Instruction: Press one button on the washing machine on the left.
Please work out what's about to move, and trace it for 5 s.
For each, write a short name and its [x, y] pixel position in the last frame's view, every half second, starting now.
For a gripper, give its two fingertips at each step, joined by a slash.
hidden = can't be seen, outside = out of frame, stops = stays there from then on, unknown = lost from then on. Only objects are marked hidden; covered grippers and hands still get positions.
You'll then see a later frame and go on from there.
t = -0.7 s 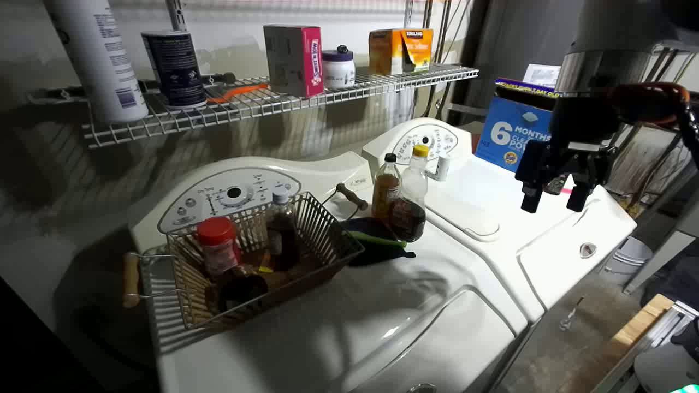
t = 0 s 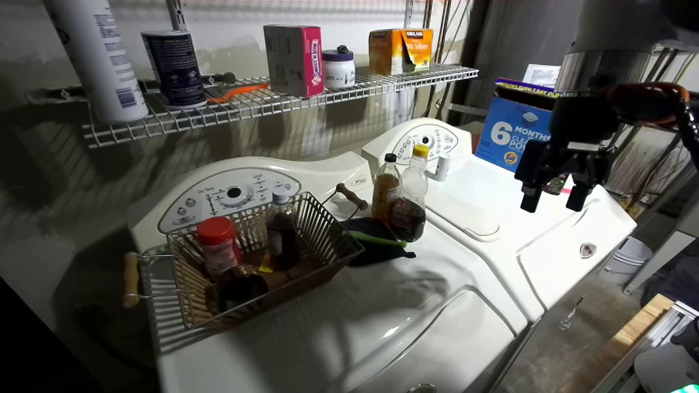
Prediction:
gripper: [571, 206]/[529, 207] [520, 166]/[484, 166] [474, 131]/[452, 133] [443, 136]/[439, 137] [435, 143]/[434, 143] [432, 147]/[432, 147] [433, 151]/[433, 151] [426, 156]/[426, 156] [422, 157]/[422, 157] stops

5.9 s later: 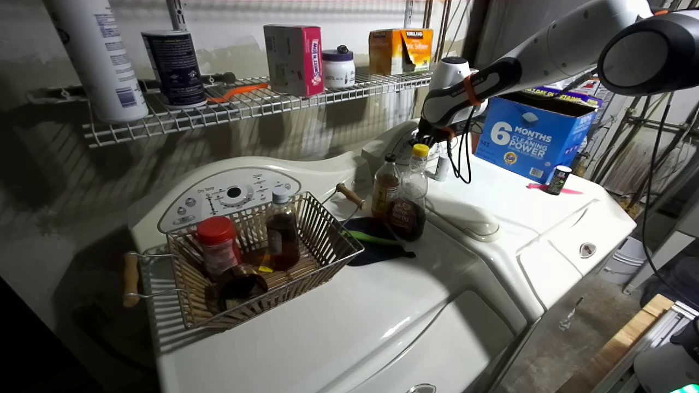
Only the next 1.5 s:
gripper: [419, 158]/[418, 158] [419, 157]/[419, 158] [422, 150]/[422, 150] [441, 151]/[440, 152]

